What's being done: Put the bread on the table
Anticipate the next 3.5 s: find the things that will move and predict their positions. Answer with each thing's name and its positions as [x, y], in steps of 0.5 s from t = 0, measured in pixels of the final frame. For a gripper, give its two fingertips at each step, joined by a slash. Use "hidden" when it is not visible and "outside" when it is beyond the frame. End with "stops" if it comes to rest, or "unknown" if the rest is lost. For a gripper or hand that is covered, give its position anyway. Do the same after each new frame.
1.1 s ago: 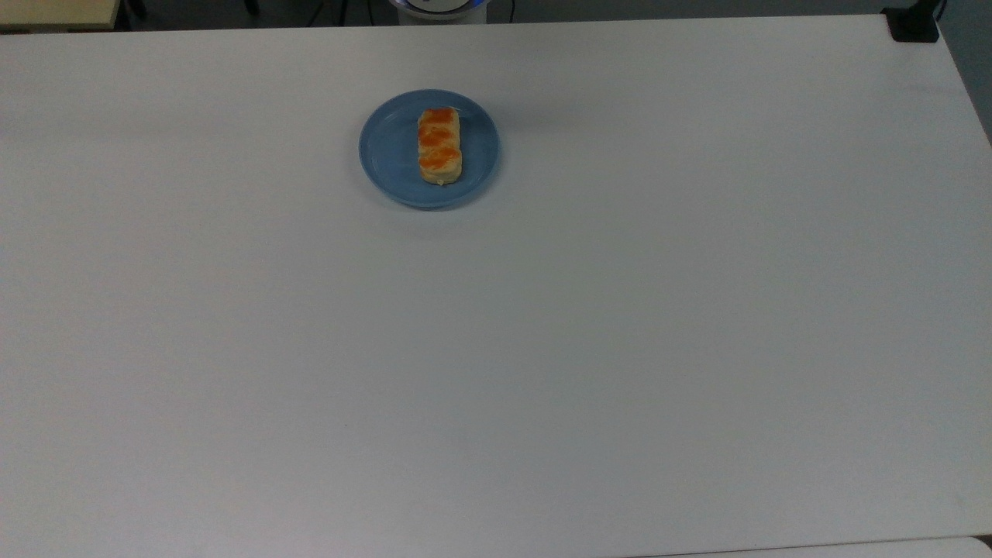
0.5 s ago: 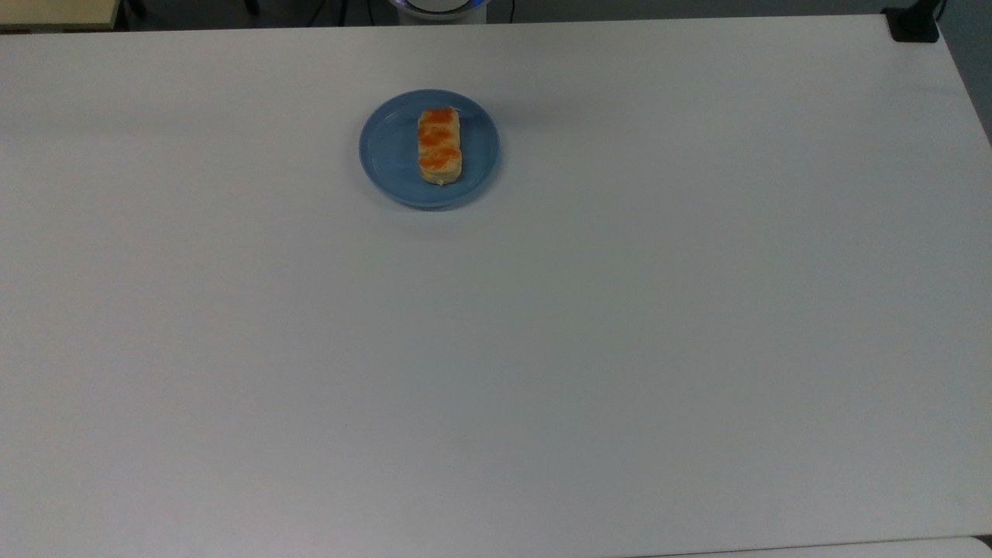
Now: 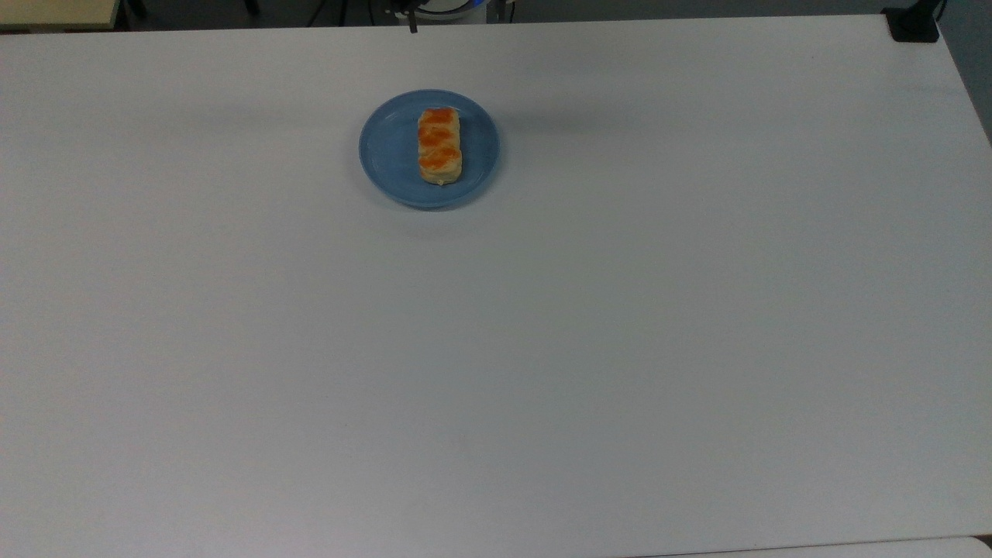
toasted bread: [440, 146] [440, 146] [440, 146] [436, 149] [457, 164] [565, 256] stops
robot gripper: [414, 31]/[501, 20] [408, 113]/[481, 103] [408, 134]/[467, 125] [416, 143]/[453, 137] [440, 150]/[473, 147] [547, 251]/[582, 242] [520, 227]/[592, 213] [338, 31]/[437, 34]

